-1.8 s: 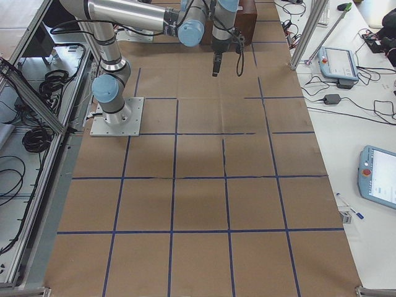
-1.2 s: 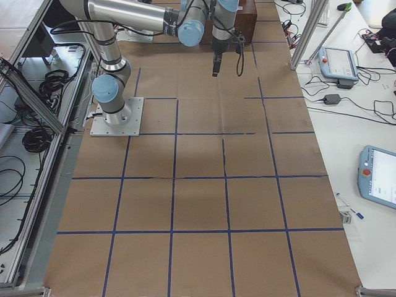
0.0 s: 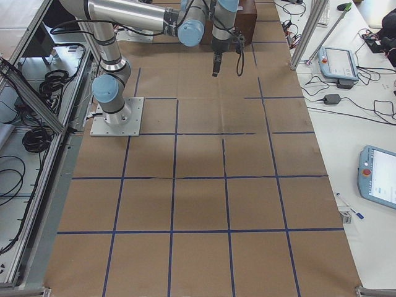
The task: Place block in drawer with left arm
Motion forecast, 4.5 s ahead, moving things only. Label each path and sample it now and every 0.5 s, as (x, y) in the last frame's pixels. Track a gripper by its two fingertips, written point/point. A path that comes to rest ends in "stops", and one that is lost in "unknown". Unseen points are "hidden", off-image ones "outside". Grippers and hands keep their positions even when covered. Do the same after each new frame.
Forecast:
robot's left gripper: outside outside outside outside outside outside outside stops

